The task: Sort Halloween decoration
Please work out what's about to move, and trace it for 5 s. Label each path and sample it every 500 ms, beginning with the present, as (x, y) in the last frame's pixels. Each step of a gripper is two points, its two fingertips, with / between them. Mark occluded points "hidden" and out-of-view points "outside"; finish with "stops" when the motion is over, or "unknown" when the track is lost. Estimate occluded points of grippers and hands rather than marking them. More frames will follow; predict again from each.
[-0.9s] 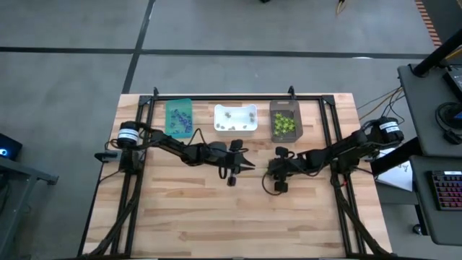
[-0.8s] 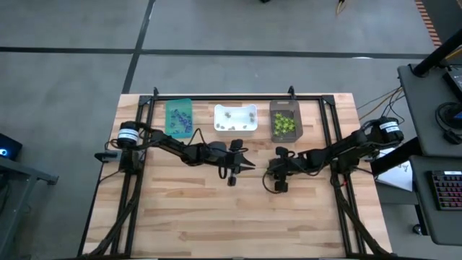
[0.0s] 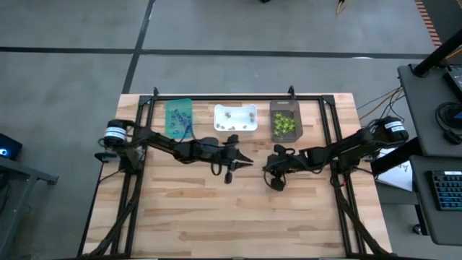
robot's left gripper: (253, 162)/(253, 164) (233, 157)/(233, 159) (231, 157)/(231, 159) (231, 158)/(231, 160) (221, 156)/(221, 158) (190, 144)/(190, 146) (184, 143)/(185, 144) (183, 144)/(184, 146) stops
robot's right gripper: (262, 170)/(262, 170) (269, 133)/(269, 132) (290, 117)/(290, 117) (289, 118)/(290, 117) (287, 119)/(290, 115) (278, 133)/(278, 130) (280, 146)/(280, 143) (285, 154)/(285, 151) (293, 156)/(293, 153) (290, 155)/(290, 152) (289, 152)/(289, 150)

